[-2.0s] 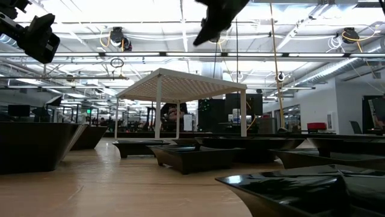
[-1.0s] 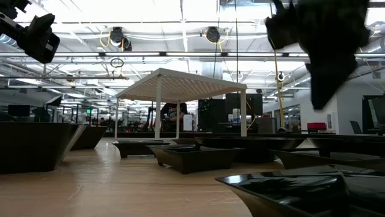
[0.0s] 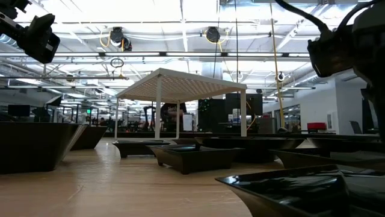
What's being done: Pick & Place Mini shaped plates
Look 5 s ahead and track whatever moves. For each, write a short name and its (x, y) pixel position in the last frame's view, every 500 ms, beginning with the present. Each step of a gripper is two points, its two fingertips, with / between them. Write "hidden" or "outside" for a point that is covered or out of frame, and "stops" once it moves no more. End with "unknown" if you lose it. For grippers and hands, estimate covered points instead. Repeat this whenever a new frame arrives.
round black mini plate: (352, 148) (360, 131) (327, 130) (259, 50) (224, 38) (200, 50) (176, 61) hidden hidden hidden hidden
round black mini plate: (250, 149) (250, 149) (241, 148) (237, 148) stops
black flared square plate: (334, 164) (334, 164) (330, 164) (326, 163) stops
robot's right gripper: (384, 127)/outside outside (346, 132)/(346, 132) (274, 45)/(274, 45) (223, 19)/(223, 19) (196, 47)/(196, 47) (187, 60)/(187, 60) (187, 62)/(187, 62) (188, 68)/(188, 68) (188, 54)/(190, 55) (220, 43)/(220, 45)

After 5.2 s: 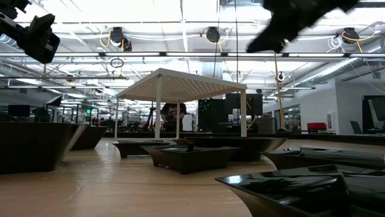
robot's left gripper: (52, 13)/outside (52, 13)/outside (52, 13)/outside (52, 13)/outside (52, 13)/outside (53, 11)/outside (77, 26)/outside (86, 30)/outside outside (179, 49)/(185, 18) (210, 97)/(226, 69)
robot's right gripper: (245, 43)/(245, 46) (284, 73)/(283, 74) (283, 65)/(282, 66) (289, 56)/(287, 57) stops

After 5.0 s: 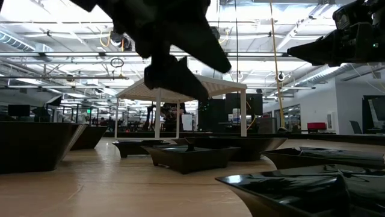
round black mini plate: (236, 148) (235, 148) (234, 148) (234, 148) (234, 148) (236, 148) (243, 142) (251, 132) (260, 122) (219, 78) (179, 34)
black footed square plate: (190, 159) (190, 159) (189, 159) (189, 159) (189, 159) (189, 159) (182, 159) (168, 160) (155, 161) stops
robot's left gripper: (210, 97)/(226, 69) (207, 130)/(225, 114) (207, 130)/(227, 114) (201, 133)/(221, 121) (200, 134)/(219, 120) (203, 131)/(214, 123) (199, 149)/(211, 143) (209, 143)/(217, 138) (218, 115)/(219, 115) (194, 30)/(195, 30) (166, 13)/(166, 13)

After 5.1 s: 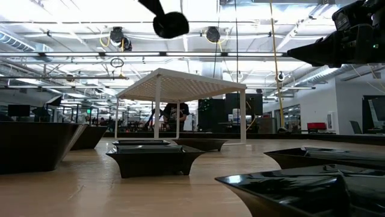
round black mini plate: (171, 25) (173, 41) (174, 56) (176, 68) hidden hidden hidden hidden hidden hidden hidden
robot's left gripper: (165, 20)/(165, 20) (162, 55)/(162, 55) (172, 61)/(171, 61) (174, 69)/(174, 69) (172, 74)/(171, 75) (174, 65)/(174, 65) (155, 20)/(155, 20) (82, 29)/(82, 29) (59, 97)/(59, 94) (62, 129)/(68, 127) (59, 141)/(62, 141)

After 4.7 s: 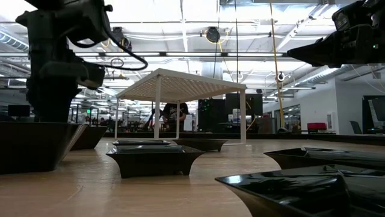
deep black angular dish: (72, 137) (63, 138) (58, 110) (122, 40) (141, 57) (144, 75) (144, 79) stops
robot's left gripper: (58, 137)/(63, 136) (64, 140)/(64, 140) (74, 109)/(74, 109) (133, 23)/(133, 23) (138, 60)/(138, 60) (146, 83)/(146, 83) (143, 83)/(145, 83) (132, 74)/(136, 73) (88, 64)/(92, 62) (12, 105)/(21, 103) outside

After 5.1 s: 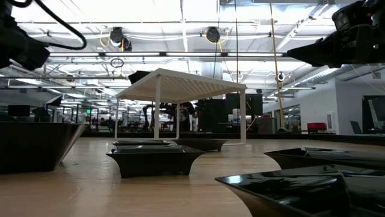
deep black angular dish: hidden hidden hidden (12, 119) (101, 27) (147, 23) (149, 43) (143, 63) (140, 75) (138, 77) (137, 78)
robot's left gripper: outside outside outside outside (109, 24)/(109, 23) (145, 16)/(145, 16) (141, 63)/(141, 63) (141, 72)/(141, 71) (136, 72)/(136, 72) (133, 73)/(138, 70) (119, 20)/(121, 11)

